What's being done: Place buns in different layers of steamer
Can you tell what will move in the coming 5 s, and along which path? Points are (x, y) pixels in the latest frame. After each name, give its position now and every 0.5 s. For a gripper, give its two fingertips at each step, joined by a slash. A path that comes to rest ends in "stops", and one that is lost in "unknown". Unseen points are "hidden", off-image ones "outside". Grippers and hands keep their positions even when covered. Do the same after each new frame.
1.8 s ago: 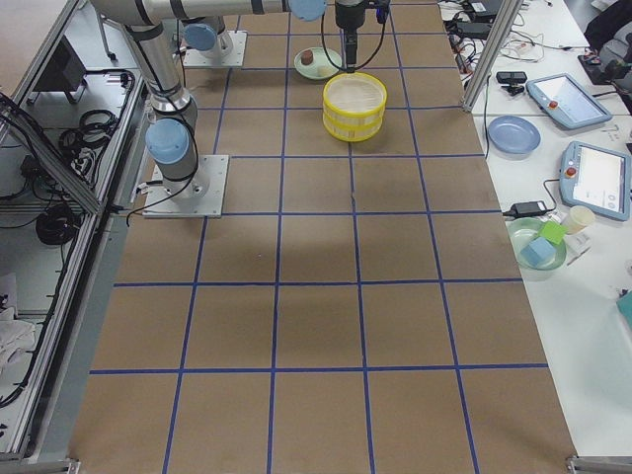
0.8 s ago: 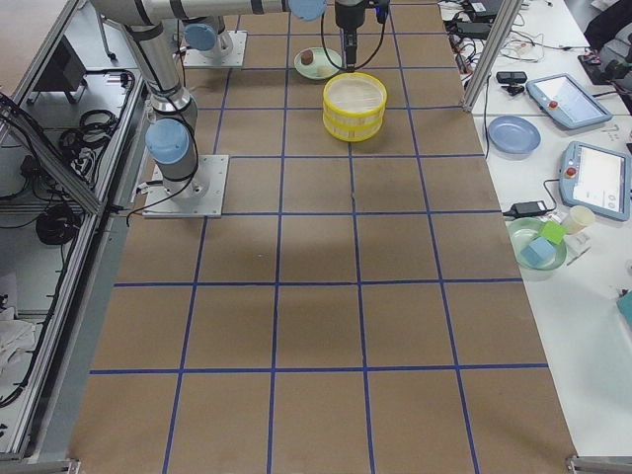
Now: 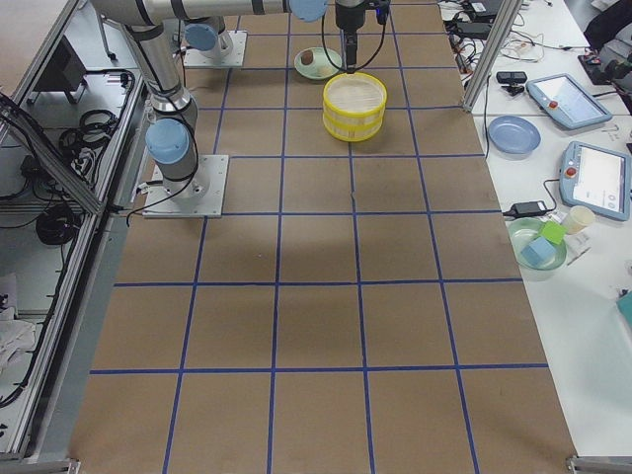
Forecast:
robot's left gripper: outside (333, 2)/(330, 13) (328, 20)/(325, 30) (327, 35)/(325, 44) (329, 51)/(327, 61) (326, 61)/(324, 70) (324, 64)/(322, 73) (325, 68)/(325, 70) (334, 55)/(333, 56) (340, 38)/(339, 38) (352, 41)/(352, 42)
robot's right gripper: (349, 54)/(351, 73) (349, 54)/(351, 73) (349, 54)/(350, 73) (350, 54)/(351, 73) (349, 58)/(350, 76) (353, 84)/(353, 102) (354, 104)/(355, 121) (354, 116)/(354, 125) (355, 118)/(355, 120) (357, 113)/(357, 115) (356, 137)/(356, 138)

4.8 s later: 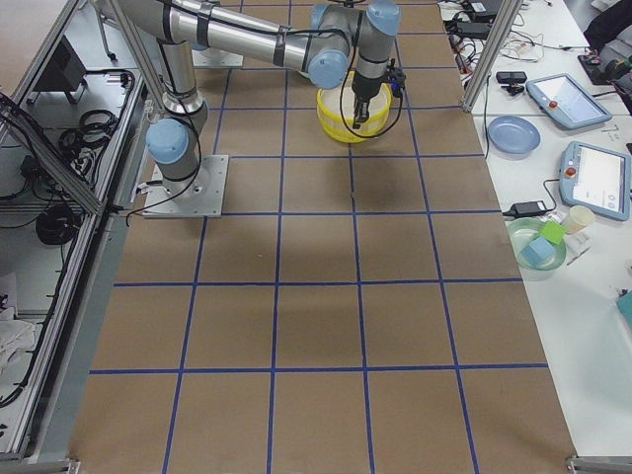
yellow steamer layer: (354, 106) (351, 114) (349, 119) (352, 117) (355, 114) (359, 110) (363, 96) (359, 95) (355, 96) stops
robot's left gripper: (347, 36)/(347, 37) (358, 52)/(358, 52) (362, 82)/(362, 82) (360, 88)/(360, 91) (360, 72)/(360, 81) (354, 42)/(356, 56) (342, 22)/(345, 38) (329, 28)/(333, 43) (319, 41)/(322, 56) (316, 44)/(318, 60) (312, 45)/(312, 61)
robot's right gripper: (356, 126)/(356, 128) (354, 142)/(355, 144) (352, 143)/(353, 145) (352, 143)/(352, 145) (352, 142)/(353, 144) (360, 131)/(360, 133) (363, 110)/(363, 111) (356, 111)/(356, 113) (352, 114)/(352, 116) stops

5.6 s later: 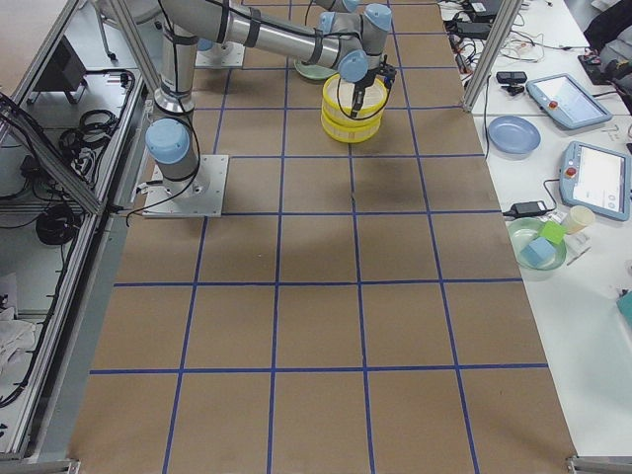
brown bun: (307, 57) hidden hidden hidden hidden hidden (352, 45) (350, 66) (350, 85) (351, 102) (352, 107)
robot's left gripper: (310, 48)/(310, 64) (312, 55)/(312, 61) (320, 51)/(320, 53) (333, 36)/(333, 37) (342, 22)/(342, 23) (350, 29)/(351, 30) (354, 44)/(354, 44) (352, 65)/(353, 66) (354, 69)/(357, 71) (352, 48)/(357, 56) (343, 10)/(345, 22)
robot's right gripper: (353, 115)/(353, 117) (352, 117)/(352, 119) (350, 119)/(350, 121) (351, 116)/(350, 123) (358, 76)/(358, 93) (351, 46)/(352, 64) (348, 46)/(348, 65) stops

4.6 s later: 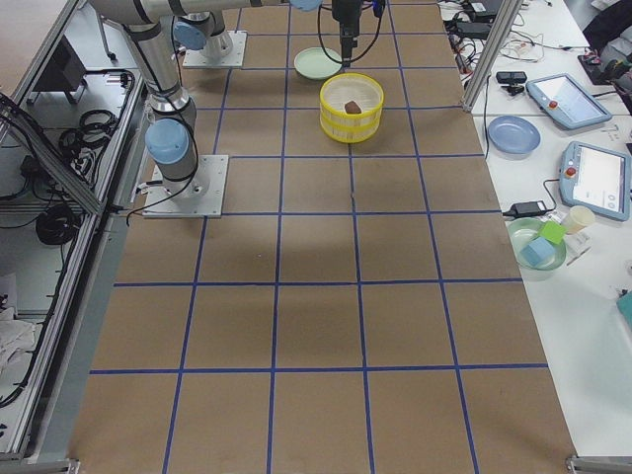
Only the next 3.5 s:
robot's left gripper: (351, 38)/(355, 48) outside/(341, 12) outside outside stops

